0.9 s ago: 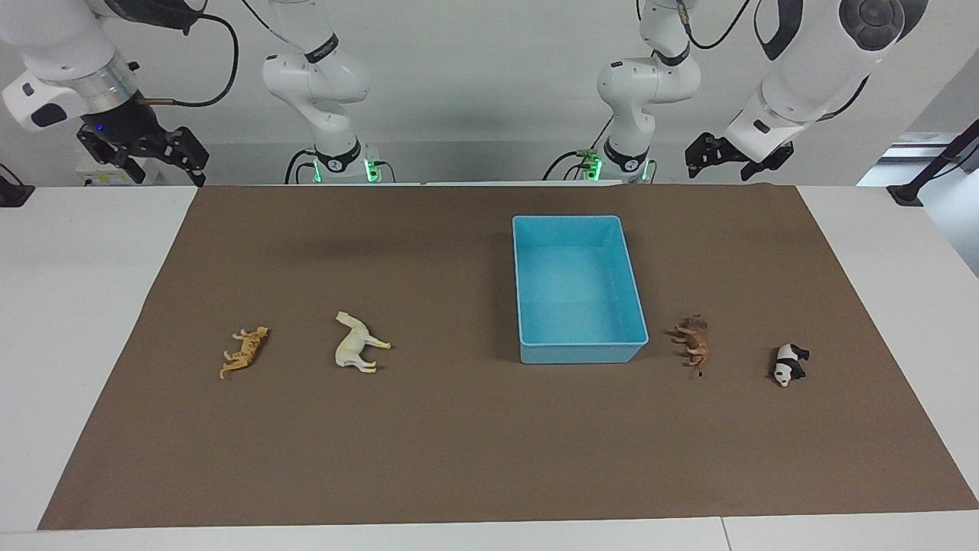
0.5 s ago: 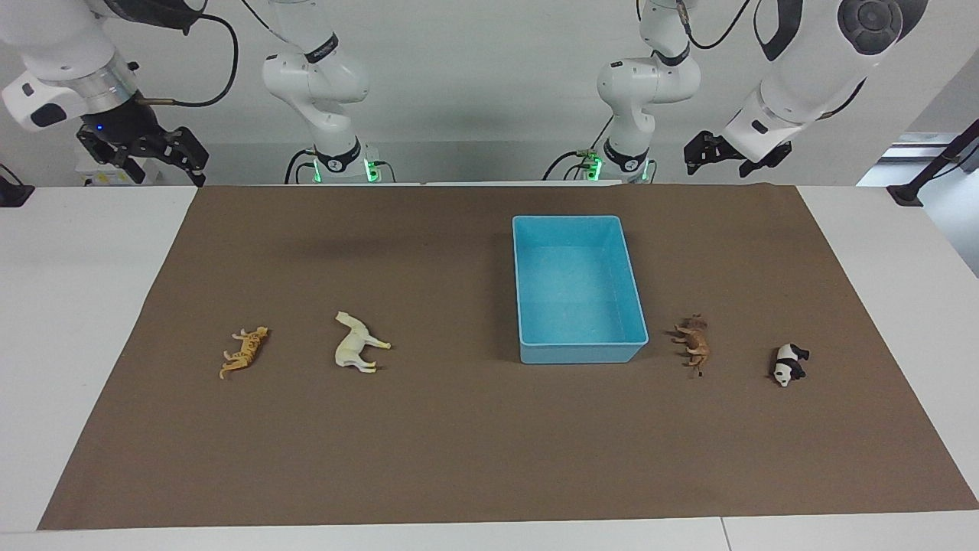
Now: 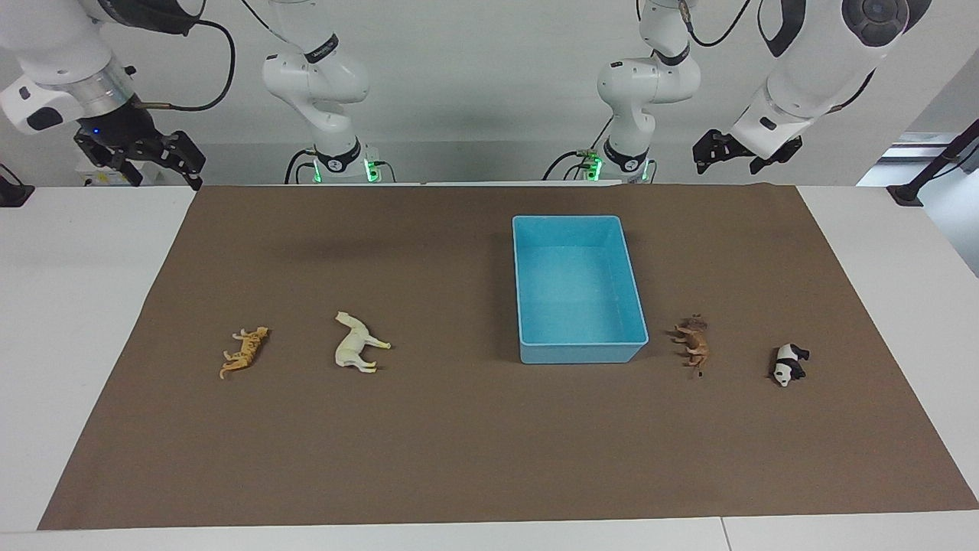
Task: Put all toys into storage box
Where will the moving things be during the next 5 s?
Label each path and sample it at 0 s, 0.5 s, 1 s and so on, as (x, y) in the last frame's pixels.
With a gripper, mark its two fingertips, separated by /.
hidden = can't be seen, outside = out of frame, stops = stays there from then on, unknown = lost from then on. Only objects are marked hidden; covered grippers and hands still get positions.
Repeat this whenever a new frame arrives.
orange toy tiger: (245, 350) (245, 350) (245, 350) (245, 350) (245, 350) (241, 352) (223, 336) (220, 305) (288, 274) (503, 242) (564, 301)
brown toy lion: (693, 341) (693, 341) (693, 341) (693, 341) (693, 342) (705, 331) (651, 306) (563, 286) (535, 280) stops
robot's left gripper: (702, 169)/(752, 169) (709, 234)/(760, 234) (694, 311)/(740, 312) (674, 332)/(716, 334) (671, 335)/(705, 337) (686, 336)/(705, 336) (659, 273)/(681, 270) (593, 254)/(640, 248) (752, 284)/(804, 293) (767, 325)/(813, 342) (773, 345)/(820, 361)
robot's right gripper: (140, 184)/(195, 188) (156, 270)/(207, 275) (192, 328)/(237, 334) (209, 347)/(253, 351) (225, 357)/(263, 360) (237, 360)/(255, 361) (226, 350)/(241, 351) (220, 293)/(238, 294) (291, 273)/(309, 277) (503, 245)/(520, 249) (561, 288)/(585, 294)

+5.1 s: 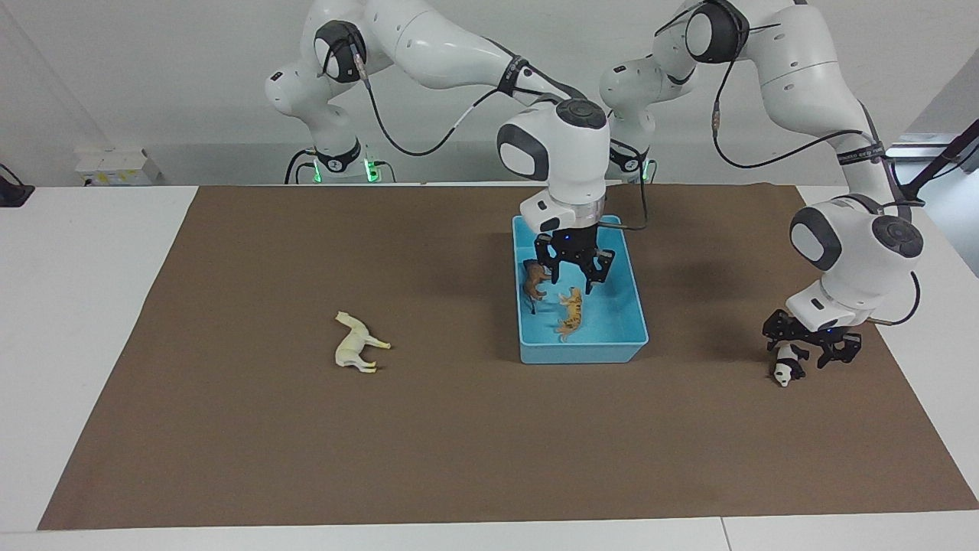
orange toy tiger: (572, 312) (572, 318) (572, 318) (572, 318) (574, 318) (568, 315) (541, 305) stops
cream toy horse: (356, 343) (356, 343) (356, 343) (356, 343) (356, 344) (356, 335) (405, 302) (554, 278) (568, 308) (563, 320) (563, 320)
black and white toy panda: (789, 363) (789, 363) (786, 364) (791, 363) (702, 313) (595, 315) (604, 329) stops
robot's left gripper: (774, 348)/(821, 363) (772, 354)/(817, 368) (778, 362)/(801, 368) (782, 360)/(806, 363) (692, 307)/(714, 303) (586, 281)/(616, 272) (681, 284)/(729, 276) (745, 208)/(795, 200) (740, 186)/(792, 181) stops
robot's right gripper: (557, 285)/(586, 293) (449, 281)/(492, 303) (331, 333)/(370, 357) (325, 337)/(364, 352) (335, 344)/(369, 356) (346, 333)/(364, 339) (386, 287)/(406, 295) (558, 269)/(578, 273) (564, 272)/(604, 285) (419, 268)/(464, 287) (231, 304)/(284, 307)

